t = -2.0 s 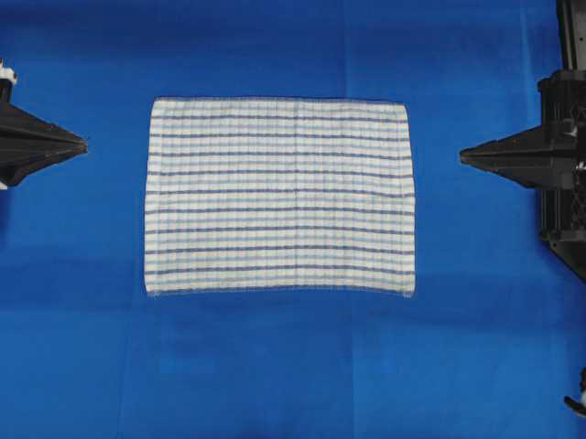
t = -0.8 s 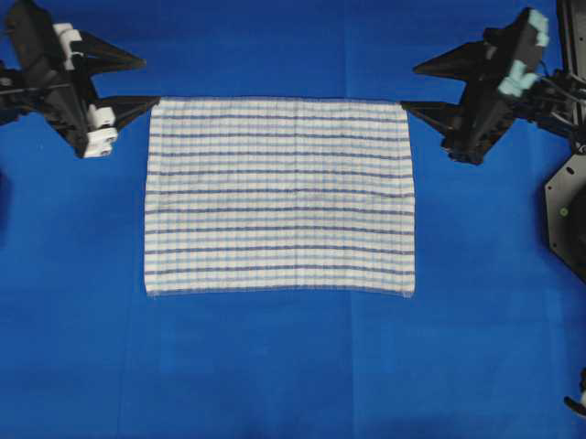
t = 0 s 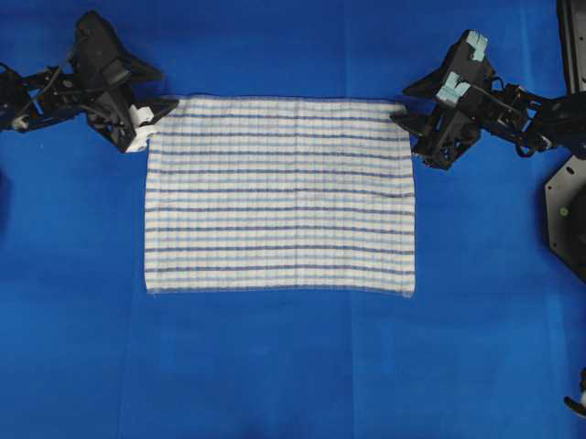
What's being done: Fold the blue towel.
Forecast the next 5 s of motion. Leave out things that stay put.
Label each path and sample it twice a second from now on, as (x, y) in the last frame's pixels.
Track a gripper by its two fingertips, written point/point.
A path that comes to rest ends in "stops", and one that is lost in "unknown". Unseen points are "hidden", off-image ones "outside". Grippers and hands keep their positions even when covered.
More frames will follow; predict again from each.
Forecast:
blue-striped white towel: (280, 195) (280, 193) (280, 192) (280, 194) (280, 210) (279, 226) (279, 239) (279, 243) (279, 243) (280, 241) (280, 235)
robot's left gripper: (162, 76)/(179, 106) (172, 96)/(175, 101) (168, 96)/(171, 102) (170, 111)/(172, 117) (161, 176)/(161, 183) (155, 247)/(154, 254) (163, 248)/(161, 263) (167, 230)/(163, 268) (167, 181)/(169, 218) (164, 177)/(169, 212) (170, 191)/(171, 197)
robot's right gripper: (393, 118)/(410, 92) (397, 109)/(400, 105) (399, 100)/(402, 96) (406, 109)/(408, 104) (418, 171)/(420, 166) (420, 236)/(420, 230) (409, 246)/(410, 238) (407, 271)/(411, 221) (398, 215)/(410, 168) (391, 212)/(405, 170) (392, 201)/(399, 181)

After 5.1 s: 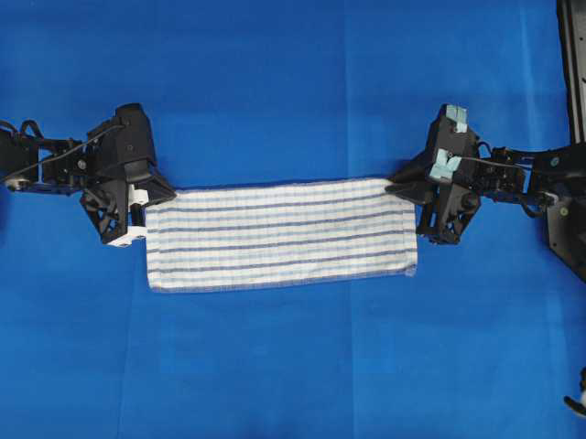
blue-striped white towel: (280, 234) (280, 232) (293, 210) (294, 200) (298, 189) (314, 174) (331, 159) (351, 152) (343, 155) (323, 157) (317, 158)
robot's left gripper: (170, 192)/(171, 196) (169, 186)/(169, 190) (177, 207)/(177, 211) (181, 228)/(181, 233) (236, 260)/(235, 266) (294, 275)/(294, 280) (342, 273)/(342, 278) (371, 278)/(371, 283) (353, 275)/(353, 280) (318, 269)/(318, 274) (308, 269)/(309, 274)
robot's right gripper: (393, 196)/(397, 187) (395, 193)/(395, 190) (414, 186)/(414, 183) (409, 176)/(409, 173) (380, 97)/(382, 94) (331, 39)/(333, 36) (320, 16)/(321, 13) (353, 15)/(354, 12) (346, 17)/(348, 14) (300, 16)/(302, 13) (291, 20)/(292, 17)

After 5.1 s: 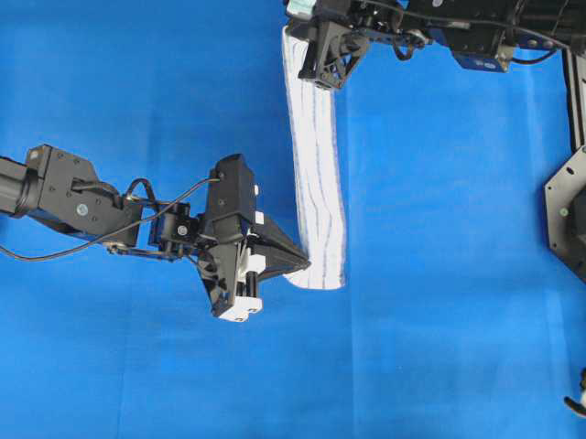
blue-striped white towel: (316, 158) (298, 148) (288, 153) stops
robot's left gripper: (308, 268)/(309, 275) (296, 284)/(295, 320) (278, 272)/(275, 317) (256, 203)/(254, 249) (213, 111)/(221, 153) (169, 97)/(180, 138) (186, 71)/(200, 110) (218, 20)/(237, 54) (246, 16)/(266, 46) (258, 33)/(270, 52) (267, 47)/(270, 51)
robot's right gripper: (291, 22)/(292, 19) (283, 33)/outside (281, 36)/outside (332, 58)/(353, 12) (399, 88)/(421, 41) (414, 135)/(431, 88) (393, 105)/(414, 62) (351, 49)/(376, 11) (324, 51)/(348, 18) (325, 54)/(344, 29) (331, 47)/(333, 43)

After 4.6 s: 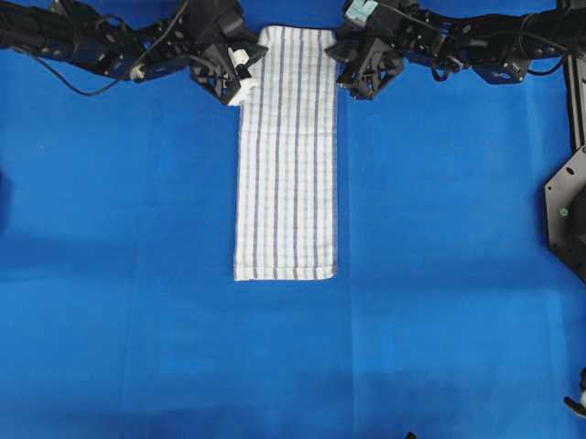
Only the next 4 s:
blue-striped white towel: (287, 154) (287, 155) (287, 156) (287, 178) (286, 212) (286, 215) stops
robot's left gripper: (264, 41)/(270, 51) (267, 46)/(270, 51) (264, 45)/(266, 50) (258, 122)/(259, 128) (257, 235)/(257, 242) (255, 252)/(254, 259) (251, 236)/(251, 262) (237, 220)/(236, 258) (195, 207)/(191, 249)
robot's right gripper: (328, 51)/(340, 35) (331, 47)/(334, 44) (331, 43)/(333, 39) (333, 119)/(335, 114) (337, 208)/(338, 203) (335, 226)/(336, 221) (330, 236)/(333, 218) (335, 272)/(340, 220) (389, 242)/(388, 182)

